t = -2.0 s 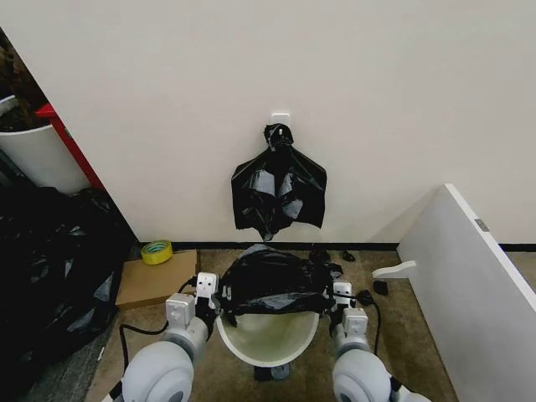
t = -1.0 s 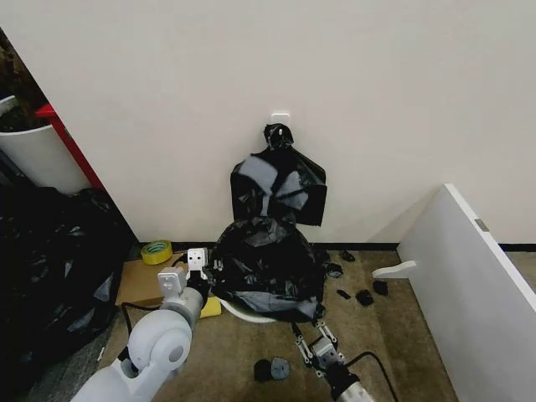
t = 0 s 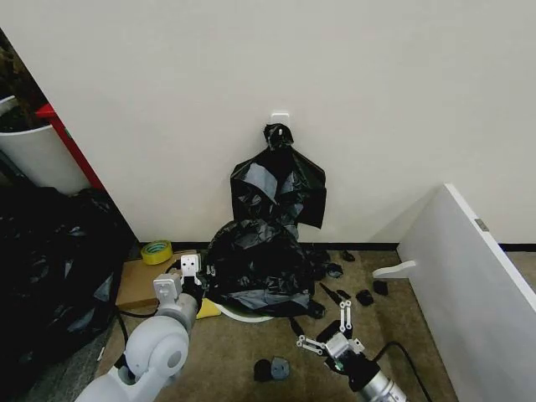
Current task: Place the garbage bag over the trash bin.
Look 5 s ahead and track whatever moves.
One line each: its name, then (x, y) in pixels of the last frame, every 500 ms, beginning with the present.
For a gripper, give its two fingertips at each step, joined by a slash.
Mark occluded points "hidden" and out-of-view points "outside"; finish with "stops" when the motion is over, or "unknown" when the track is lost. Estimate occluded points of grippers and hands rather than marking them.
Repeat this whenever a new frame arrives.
black garbage bag: (261, 269) (261, 271) (261, 271) (257, 270) (255, 265) (254, 258) (254, 260) (257, 267) (268, 277) (280, 287) (290, 295)
white round trash bin: (257, 273) (258, 275) (259, 276) (255, 271) (253, 266) (253, 262) (253, 265) (257, 271) (268, 280) (280, 288) (290, 295)
robot's left gripper: (212, 258)/(212, 258) (213, 259)/(214, 259) (213, 260)/(213, 260) (214, 256)/(214, 256) (210, 256)/(210, 256) (213, 250)/(214, 250) (212, 252)/(213, 252) (214, 265)/(215, 265) (222, 262)/(222, 262) (250, 280)/(250, 280) (252, 280)/(252, 280)
robot's right gripper: (318, 286)/(289, 312) (299, 287)/(288, 298) (282, 302)/(282, 302) (267, 344)/(267, 345) (288, 310)/(288, 310) (285, 307)/(285, 307) (322, 290)/(312, 302) (346, 248)/(319, 261) (293, 281)/(284, 284) (285, 278)/(285, 278) (291, 269)/(290, 269)

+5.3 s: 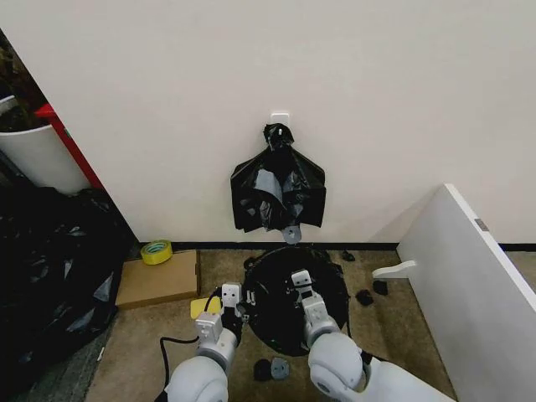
robot's right gripper: (292, 268)/(292, 268) (298, 256)/(298, 256) (291, 264)/(290, 264) (290, 293)/(289, 293) (291, 267)/(291, 267) (295, 304)/(295, 304) (297, 295)/(297, 295) (305, 288)/(305, 288) (291, 263)/(290, 263) (303, 251)/(303, 251) (297, 254)/(297, 254)

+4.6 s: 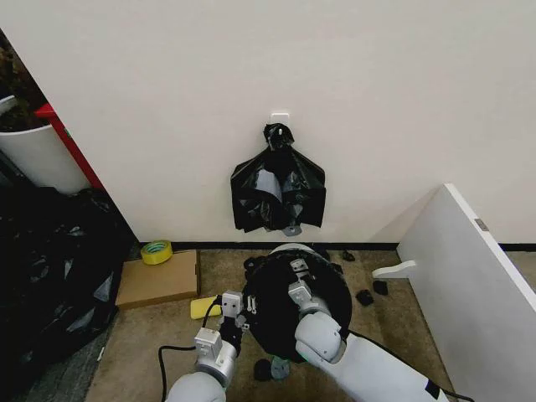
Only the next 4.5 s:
black garbage bag: (297, 305) (293, 300) (295, 302) (287, 293) (280, 284) (274, 286) (268, 290) (262, 295) (256, 300) (249, 305)
white round trash bin: (296, 302) (292, 299) (294, 300) (287, 292) (280, 285) (273, 287) (267, 291) (261, 296) (255, 301) (249, 306)
robot's left gripper: (254, 281)/(254, 281) (250, 277)/(250, 277) (252, 278)/(252, 278) (248, 273)/(248, 273) (237, 269)/(237, 269) (229, 291)/(229, 290) (211, 283)/(211, 283) (219, 301)/(219, 301) (205, 310)/(213, 305) (173, 297)/(201, 284)
robot's right gripper: (307, 251)/(307, 251) (294, 256)/(292, 257) (289, 272)/(289, 272) (290, 265)/(290, 265) (270, 256)/(254, 270) (313, 246)/(273, 267) (333, 271)/(296, 284) (341, 260)/(303, 270) (341, 259)/(302, 269) (339, 256)/(300, 266)

